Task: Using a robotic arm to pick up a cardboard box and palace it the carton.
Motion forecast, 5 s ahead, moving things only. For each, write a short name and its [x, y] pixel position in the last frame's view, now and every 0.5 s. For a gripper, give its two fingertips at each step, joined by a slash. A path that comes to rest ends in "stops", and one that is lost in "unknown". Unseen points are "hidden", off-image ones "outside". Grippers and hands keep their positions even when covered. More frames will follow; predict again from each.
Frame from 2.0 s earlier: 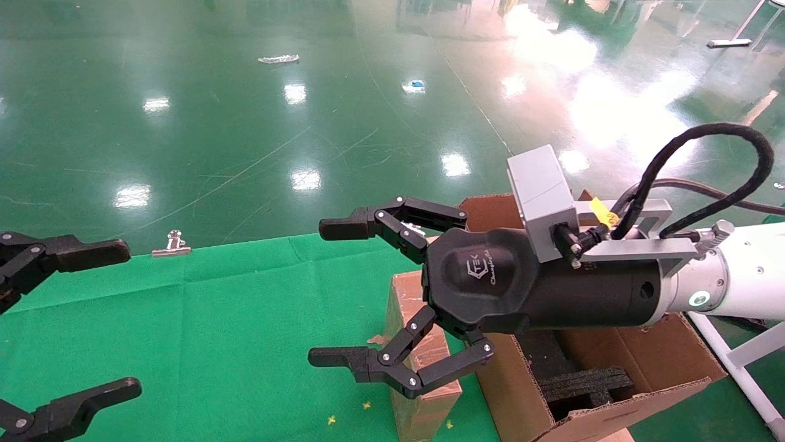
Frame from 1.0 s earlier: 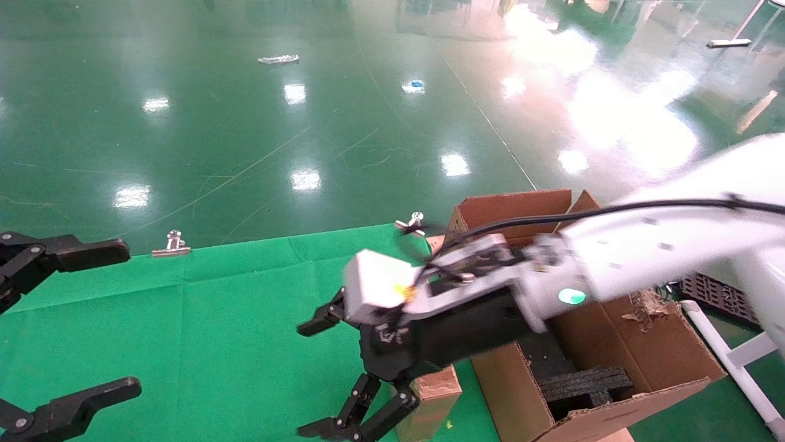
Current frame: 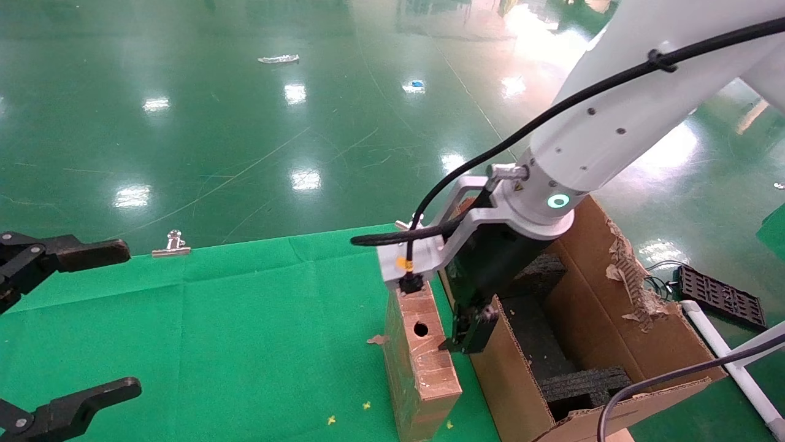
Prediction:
small brown cardboard box: [421, 357] [421, 357] [421, 357] [421, 357] [421, 357] [425, 356] [446, 337] [521, 248] [597, 160] [606, 256] [607, 301]
robot's left gripper: outside/[28, 311] outside/[28, 311] outside/[28, 311] outside/[28, 311] outside/[28, 311] outside/[32, 313] [53, 420]/[48, 324] [66, 386]/[63, 345] [68, 369]/[68, 359] [68, 370]/[68, 358] [65, 391]/[62, 342]
robot's right gripper: [432, 352]/[416, 293] [438, 385]/[420, 324] [435, 365]/[433, 306] [410, 354]/[444, 319] [399, 360]/[436, 330] [409, 365]/[443, 336] [418, 358]/[440, 338] [437, 219]/[446, 212] [573, 175]/[582, 171] [605, 265]/[613, 262] [613, 292]/[621, 290]

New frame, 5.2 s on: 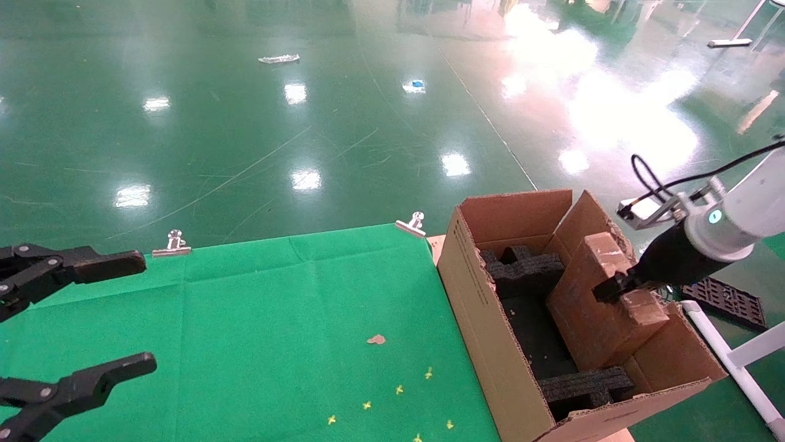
small brown cardboard box: [605, 304] [595, 313] [586, 322] [585, 323] [574, 328] [565, 331] stops
robot's left gripper: [61, 404]/[56, 333] [41, 438]/[36, 315] outside/[28, 311] stops
robot's right gripper: [605, 301]/[614, 299] [581, 322]/[588, 320] [577, 329]/[584, 327] [577, 327]/[590, 323] [573, 323]/[599, 314] [556, 257]/[591, 245] [559, 134]/[597, 118] [497, 147]/[528, 127] [412, 193]/[435, 165] [357, 241]/[374, 196] [330, 310]/[339, 233]

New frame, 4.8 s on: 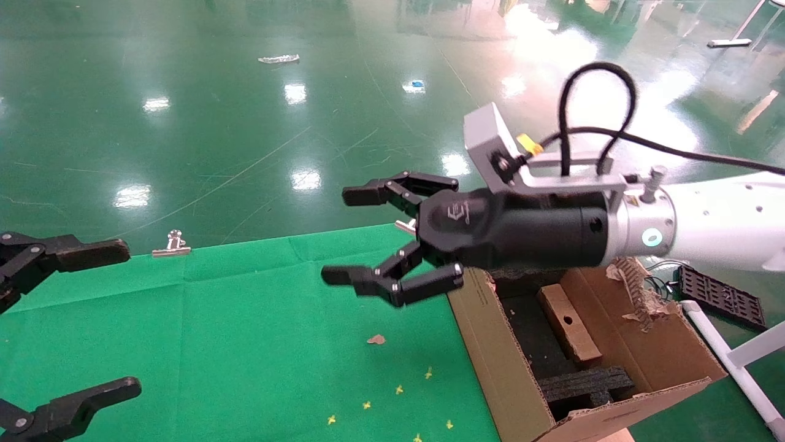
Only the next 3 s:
robot's right gripper: [337, 278]/[349, 216] [327, 357]/[331, 258] [328, 366]/[330, 262] [327, 361]/[331, 260] stops

